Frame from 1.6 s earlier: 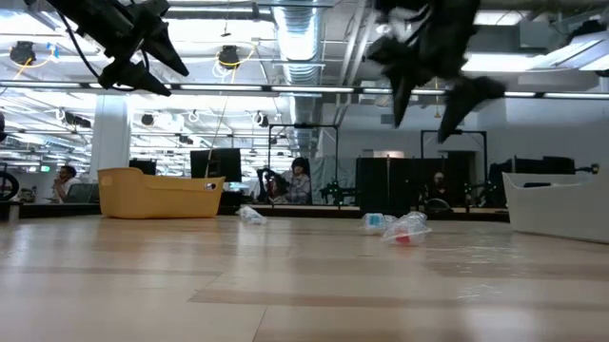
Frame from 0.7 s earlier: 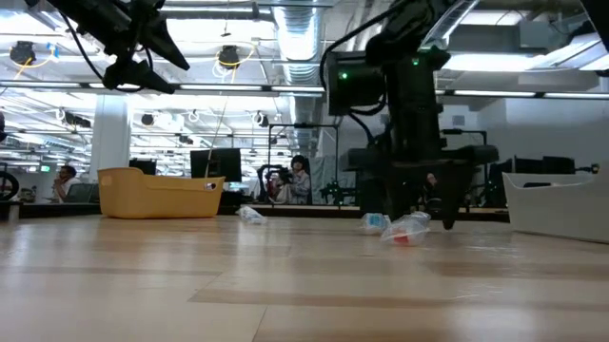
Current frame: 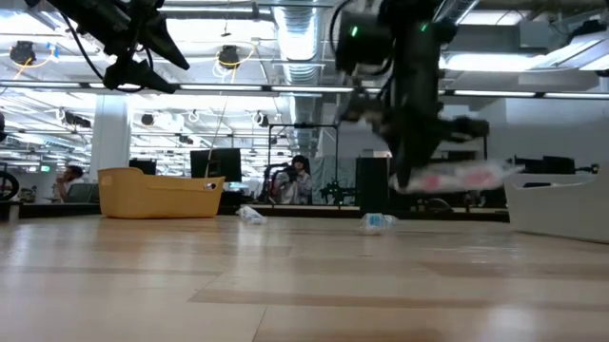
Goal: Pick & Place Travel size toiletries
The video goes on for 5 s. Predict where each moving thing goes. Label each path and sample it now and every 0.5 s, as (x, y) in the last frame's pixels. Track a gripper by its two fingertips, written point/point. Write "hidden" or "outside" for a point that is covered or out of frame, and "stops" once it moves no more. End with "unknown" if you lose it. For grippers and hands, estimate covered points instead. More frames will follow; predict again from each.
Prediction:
wrapped red toothbrush: (456, 178) (510, 165) (565, 152) (563, 168) (549, 181) (549, 181) (549, 181) (549, 181) (549, 181) (549, 181) hidden
wrapped light blue toothbrush: (379, 223) (379, 223) (379, 223) (379, 223) (379, 223) (379, 223) (371, 223) (398, 171) (466, 168) (534, 164) hidden
robot's right gripper: (408, 199)/(410, 199) (485, 121)/(487, 121) (541, 153)/(543, 152) (547, 169)/(559, 163) (410, 133)/(446, 139) (368, 210)/(403, 207) (369, 230)/(387, 230) (373, 179)/(374, 179) (488, 124)/(489, 124) (531, 162)/(532, 162) (552, 163)/(562, 160)

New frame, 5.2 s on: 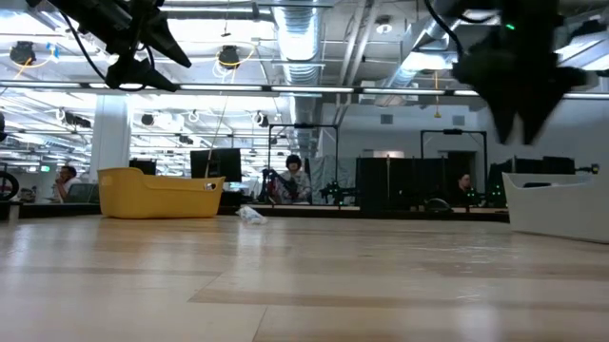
wrapped dark blue toothbrush: (251, 216) (251, 216) (251, 216) (251, 216) (254, 216) (248, 217) (248, 177) hidden hidden hidden hidden
robot's left gripper: (176, 91)/(189, 69) (196, 90)/(205, 68) (236, 162)/(249, 157) (257, 183)/(277, 182) (251, 215)/(275, 216) (248, 223)/(264, 223) (248, 214)/(250, 214) (284, 18)/(285, 15) outside outside outside
robot's right gripper: (514, 150)/(534, 149) (356, 83)/(378, 99) outside/(377, 12) outside/(406, 1) outside outside outside outside outside outside outside

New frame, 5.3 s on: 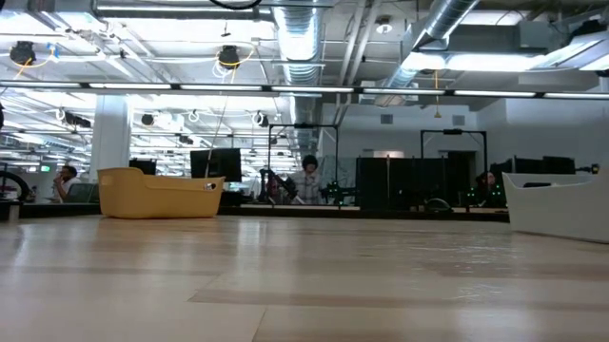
wrapped dark blue toothbrush: hidden (456, 27) (567, 115) (590, 156) hidden hidden hidden hidden hidden hidden hidden
robot's left gripper: outside outside outside outside outside outside outside (123, 7)/(123, 6) (145, 32)/(145, 31) (136, 13)/(136, 13) (135, 8)/(134, 7)
robot's right gripper: outside outside (509, 101)/(514, 101) (547, 149)/(556, 146) (511, 112)/(537, 113) outside outside outside (530, 7)/(530, 7) (517, 25)/(517, 25) (532, 4)/(532, 4)

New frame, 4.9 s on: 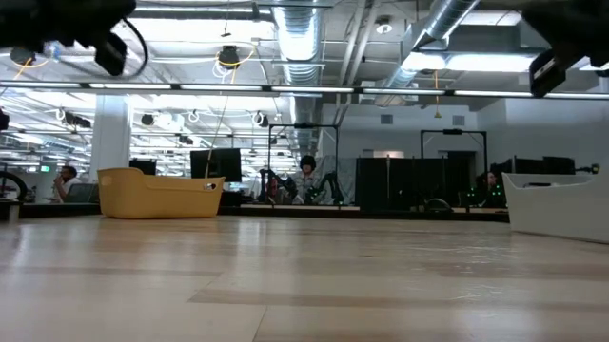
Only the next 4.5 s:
robot's left gripper: (135, 5)/(135, 4) (134, 29)/(134, 28) stops
robot's right gripper: (524, 15)/(524, 15) (514, 16)/(514, 16) (487, 73)/(487, 73) stops

